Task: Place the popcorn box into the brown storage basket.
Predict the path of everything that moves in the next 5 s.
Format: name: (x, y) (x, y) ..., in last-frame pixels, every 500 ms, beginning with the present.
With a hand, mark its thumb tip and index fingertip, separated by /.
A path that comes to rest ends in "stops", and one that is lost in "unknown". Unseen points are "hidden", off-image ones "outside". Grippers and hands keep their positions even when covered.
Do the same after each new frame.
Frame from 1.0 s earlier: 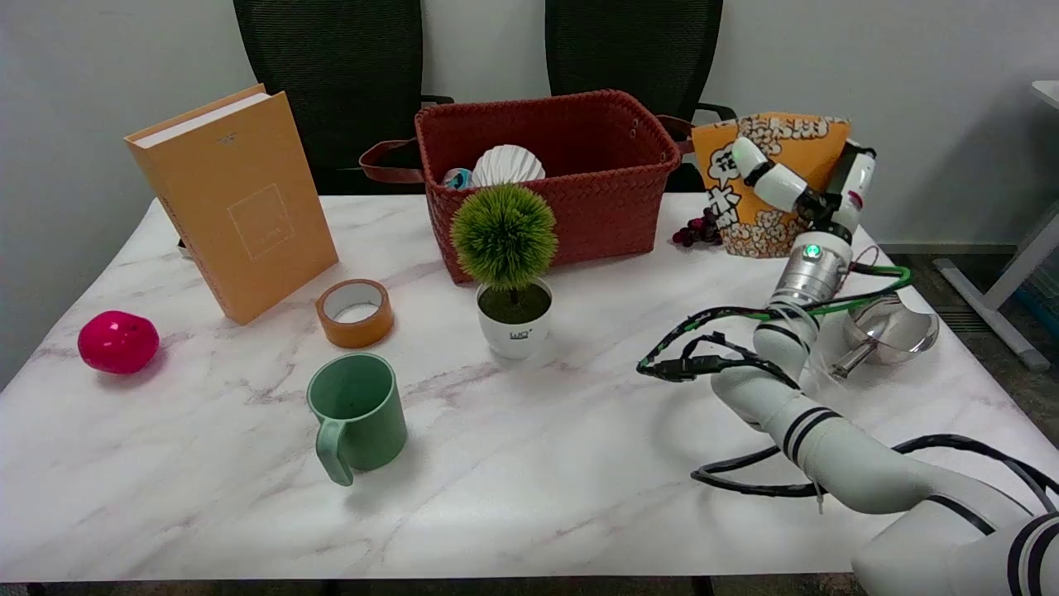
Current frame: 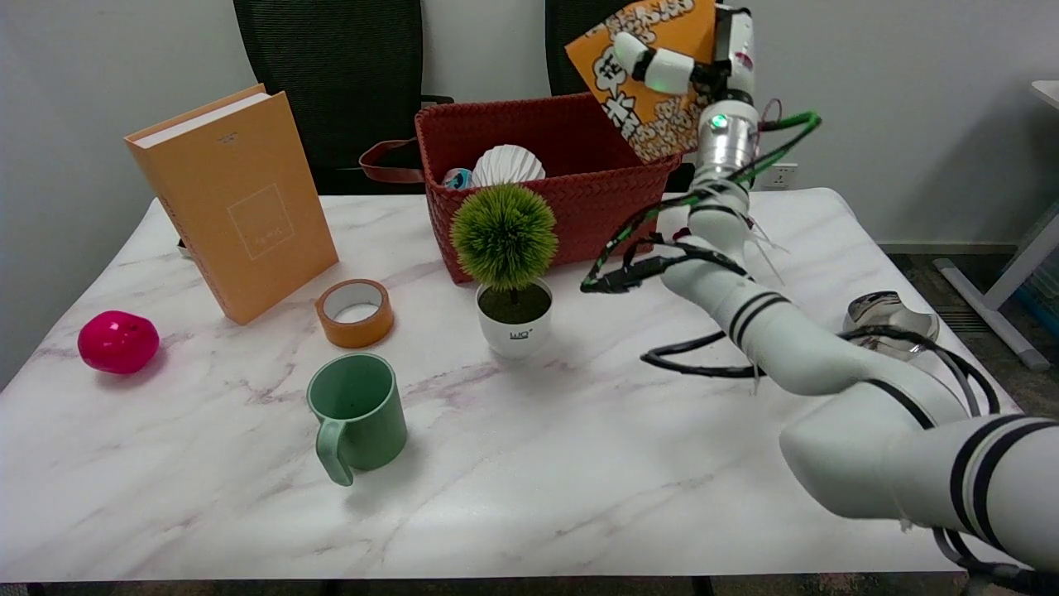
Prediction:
orange popcorn box: (650, 73) (626, 56) (602, 38) (586, 26) (593, 167) (592, 179) stops
white five-fingered robot hand: (620, 41)/(695, 22) (591, 27)/(661, 13) (561, 12)/(627, 5) (538, 8)/(604, 0) (519, 22)/(604, 0) (548, 14)/(633, 0) (621, 8)/(698, 0) (693, 2)/(763, 0) (724, 21)/(794, 9) (728, 56)/(803, 23) (731, 84)/(809, 35)

